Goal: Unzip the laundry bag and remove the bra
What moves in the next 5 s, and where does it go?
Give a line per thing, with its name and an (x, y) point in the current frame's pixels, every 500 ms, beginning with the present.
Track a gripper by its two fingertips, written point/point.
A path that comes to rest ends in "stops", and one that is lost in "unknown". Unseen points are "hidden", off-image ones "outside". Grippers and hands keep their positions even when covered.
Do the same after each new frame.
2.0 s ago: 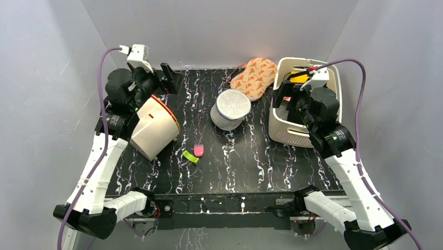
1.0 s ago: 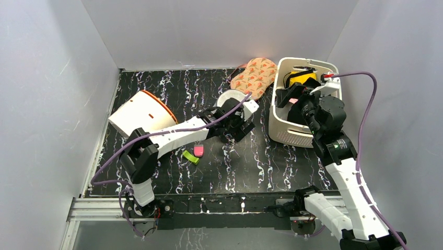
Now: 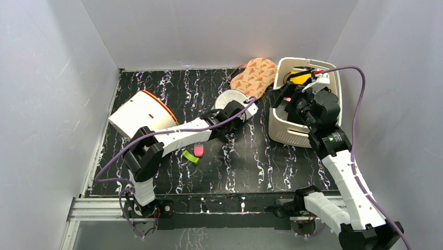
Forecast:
white mesh laundry bag: (230, 110) (230, 110) (230, 110) (230, 112) (231, 114) (230, 113) (234, 115) stops
robot's left gripper: (228, 118)/(232, 124) (227, 115)/(229, 118) (227, 116)/(236, 128) (227, 115)/(227, 115) (221, 111)/(221, 111) (220, 110)/(220, 110) (223, 113)/(223, 113) stops
robot's right gripper: (269, 91)/(288, 92) (255, 96)/(272, 95) (261, 91)/(279, 89) (257, 90)/(275, 90) (244, 97)/(259, 97) (229, 106)/(235, 104) (231, 101)/(233, 100) (228, 105)/(231, 104) (231, 105)/(233, 105) stops

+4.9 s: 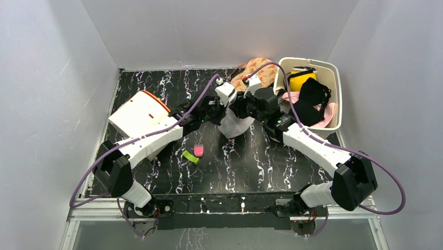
white mesh laundry bag: (235, 117) (235, 117) (235, 118) (233, 120) (233, 121) (231, 123) (231, 125) (233, 126) (235, 127) (231, 127) (230, 128)
robot's left gripper: (225, 115)/(225, 115) (225, 115)/(225, 115) (225, 115)/(225, 115) (222, 112)/(226, 116) (219, 107)/(233, 117) (223, 112)/(230, 117) (228, 115)/(229, 116) (229, 117)/(229, 117) (232, 118)/(232, 118) (229, 115)/(235, 121) (230, 116)/(231, 116)
robot's right gripper: (230, 105)/(231, 105) (235, 102)/(235, 102) (241, 100)/(241, 100) (238, 104)/(238, 104) (236, 107)/(236, 107) (234, 111)/(234, 111) (233, 113)/(233, 113) (238, 109)/(238, 109) (248, 106)/(248, 106) (238, 112)/(238, 112) (232, 117)/(232, 117)

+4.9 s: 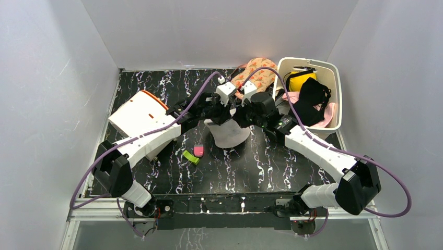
robot's right gripper: (233, 117)/(233, 117) (235, 116)/(235, 116) (243, 111)/(243, 111) (244, 108)/(244, 108) (238, 112)/(238, 112) (231, 116)/(231, 116) (235, 113)/(235, 113) (247, 108)/(247, 108) (239, 112)/(239, 112) (233, 114)/(233, 114) (234, 114)/(234, 114)

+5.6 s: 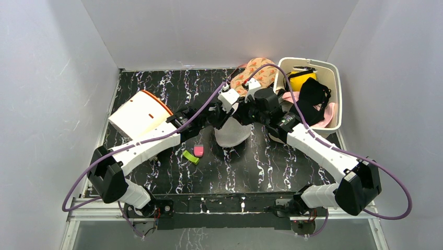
robot's left gripper: (224, 114)/(227, 117) (226, 116)/(226, 116) (225, 114)/(225, 114) (219, 110)/(219, 110) (218, 115)/(218, 115) (221, 118)/(221, 118) (222, 120)/(222, 120) (220, 109)/(220, 109) (217, 107)/(217, 107) (207, 99)/(207, 99) (199, 98)/(203, 100)
robot's right gripper: (233, 115)/(233, 115) (233, 116)/(233, 116) (239, 113)/(239, 113) (239, 111)/(239, 111) (233, 110)/(233, 110) (227, 113)/(227, 113) (225, 112)/(227, 110) (243, 110)/(261, 108) (231, 138)/(249, 137) (241, 141)/(255, 140) (246, 137)/(256, 135)

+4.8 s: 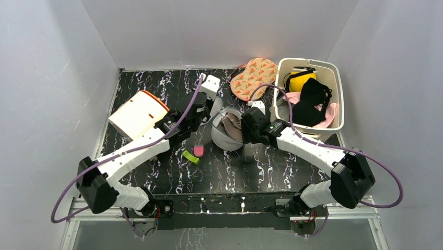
white mesh laundry bag: (226, 127) (222, 127) (221, 128) (221, 128) (220, 128) (220, 128) (220, 129) (219, 131) stops
taupe bra: (231, 127) (230, 126) (224, 124) (226, 123) hidden hidden hidden hidden (218, 106) (250, 83) (318, 82)
robot's left gripper: (207, 98)/(207, 98) (193, 97)/(210, 104) (191, 94)/(211, 102) (176, 89)/(199, 95) (173, 88)/(197, 94) (169, 89)/(193, 94) (170, 88)/(194, 94) (170, 89)/(194, 94) (168, 88)/(192, 93) (172, 89)/(196, 94) (174, 89)/(197, 95)
robot's right gripper: (247, 138)/(257, 137) (245, 138)/(255, 136) (234, 127)/(253, 121) (219, 117)/(236, 110) (208, 120)/(219, 115) (218, 117)/(219, 116) (217, 112)/(217, 112) (214, 105)/(214, 105) (215, 91)/(215, 91) (228, 64)/(228, 64) (296, 39)/(296, 39)

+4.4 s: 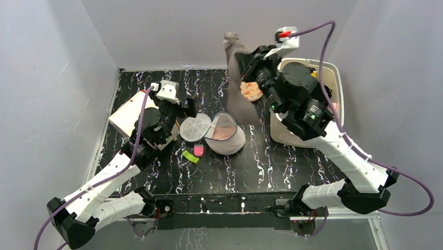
taupe bra: (239, 83) (307, 82) (344, 85) (320, 97) (330, 102) (353, 89) (328, 90) (318, 93) (307, 95) (301, 103) (302, 106)
robot's right gripper: (237, 52)/(237, 52) (319, 42)/(319, 42) (324, 65)/(324, 65) (318, 69)/(318, 69) (341, 65)/(341, 65) (351, 64)/(351, 64) (319, 70)/(319, 70) (301, 75)/(302, 75) (294, 73)/(295, 73) (295, 65)/(295, 65) (301, 68)/(301, 68)

